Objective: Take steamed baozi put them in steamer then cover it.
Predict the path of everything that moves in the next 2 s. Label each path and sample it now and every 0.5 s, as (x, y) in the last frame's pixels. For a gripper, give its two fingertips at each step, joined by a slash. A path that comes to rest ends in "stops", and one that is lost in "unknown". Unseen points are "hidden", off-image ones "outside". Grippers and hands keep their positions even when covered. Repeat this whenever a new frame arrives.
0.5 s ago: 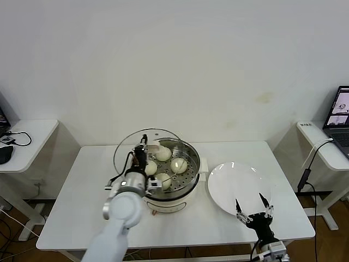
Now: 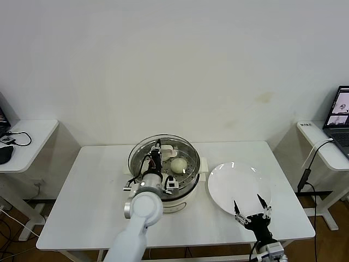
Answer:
robot's left gripper: (159, 140)/(160, 141) (163, 144)/(163, 146) (165, 144)/(165, 146) (165, 143)/(167, 154) (150, 150)/(161, 167)

